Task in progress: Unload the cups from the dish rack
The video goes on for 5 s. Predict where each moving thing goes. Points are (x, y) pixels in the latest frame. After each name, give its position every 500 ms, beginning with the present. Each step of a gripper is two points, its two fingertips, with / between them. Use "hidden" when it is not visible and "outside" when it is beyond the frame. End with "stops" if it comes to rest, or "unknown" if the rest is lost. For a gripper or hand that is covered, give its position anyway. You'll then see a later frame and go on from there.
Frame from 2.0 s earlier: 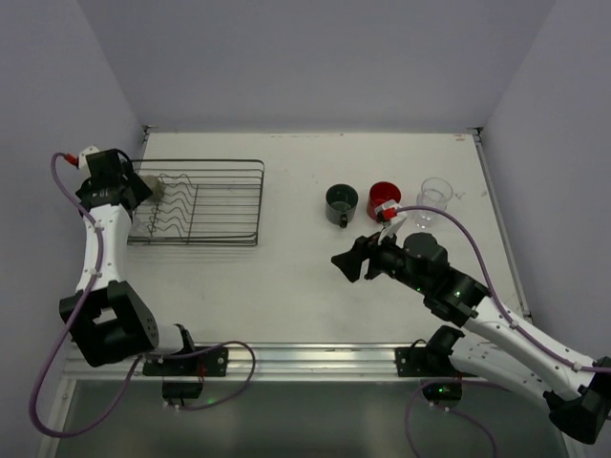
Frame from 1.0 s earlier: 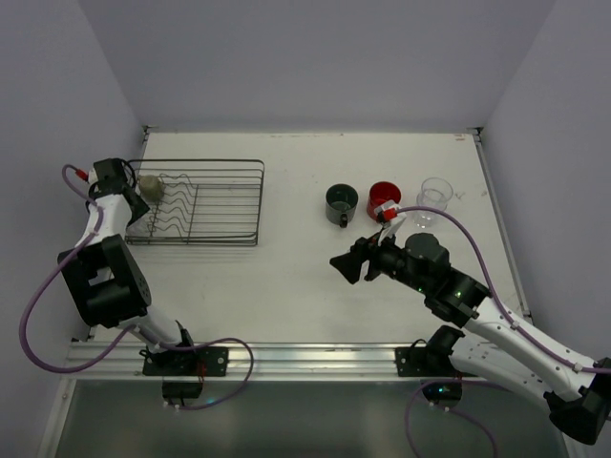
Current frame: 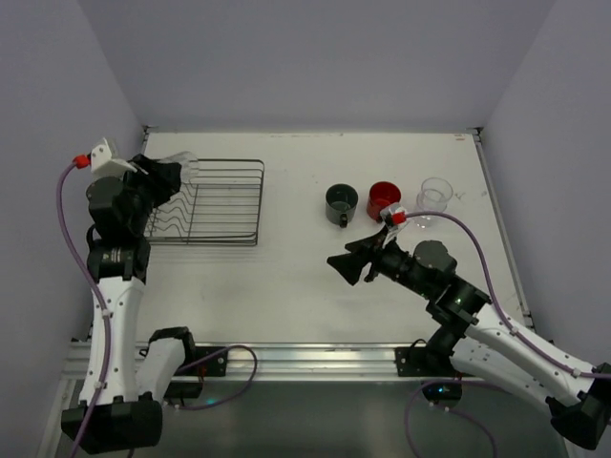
small clear glass: (180, 167) (259, 202) (271, 214) (303, 224) (347, 247) (358, 258) (356, 254) stops
robot's left gripper: (165, 172)/(178, 164) (251, 210)/(255, 211) (257, 216)/(259, 220) (238, 197)/(255, 202) (191, 211)/(223, 213) (188, 217)/(221, 218) (189, 217)/(222, 218) (189, 217)/(222, 218) (189, 217)/(222, 218) (189, 217)/(222, 218) (183, 212)/(216, 207)
robot's right gripper: (328, 258)/(344, 246) (291, 235)/(301, 224) (276, 222)/(282, 214) (293, 223)/(293, 223) (359, 265)/(359, 265) (359, 259)/(359, 259) (353, 258)/(354, 258) (350, 253)/(351, 253) (348, 250)/(349, 250) (343, 252)/(344, 251) (336, 251)/(351, 245)

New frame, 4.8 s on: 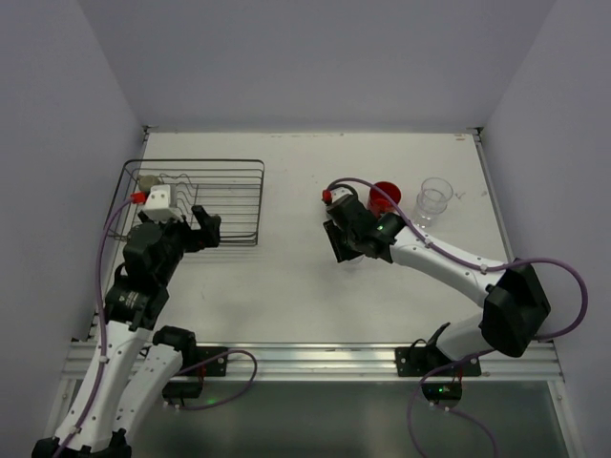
small beige mug: (150, 187) hidden (150, 187) (151, 188) (152, 189) (152, 189) (146, 181) (146, 174) (233, 181) (267, 201) (287, 209)
robot's left gripper: (186, 219)/(220, 217) (168, 188)/(202, 177) (144, 186)/(164, 170) (136, 188)/(153, 171) (140, 189)/(157, 173) (141, 187)/(155, 174) (132, 180)/(148, 166) (129, 174)/(143, 158) (222, 182)/(232, 173) (256, 201)/(258, 199) (269, 210)/(268, 208)
robot's right gripper: (338, 252)/(349, 247) (335, 246)/(353, 238) (333, 260)/(348, 252) (331, 260)/(346, 251) (329, 261)/(344, 252) (329, 262)/(343, 253) (328, 262)/(342, 253) (323, 260)/(336, 251) (306, 246)/(318, 235) (280, 230)/(289, 217) (268, 221)/(268, 218)

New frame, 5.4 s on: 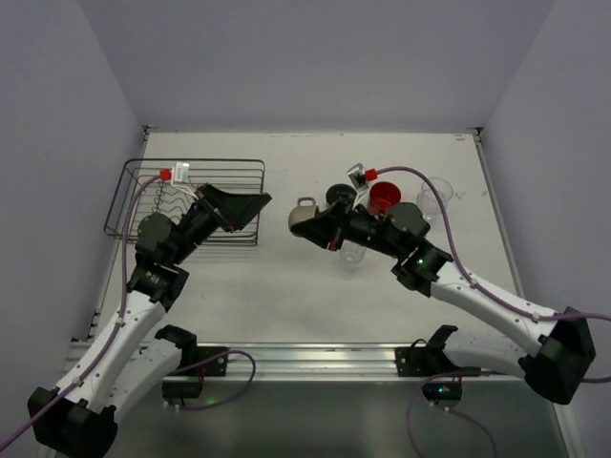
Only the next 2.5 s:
small beige mug: (304, 217) hidden (392, 257) (390, 262) stops
robot's left gripper: (260, 196)/(269, 196) (229, 215)/(257, 224) (221, 227)/(250, 238) (218, 226)/(247, 238) (215, 225)/(245, 236) (211, 220)/(241, 232)
robot's right gripper: (292, 226)/(293, 224) (380, 236)/(383, 236) (381, 260)/(384, 260) (374, 263)/(384, 263) (371, 241)/(397, 243) (423, 239)/(451, 229)

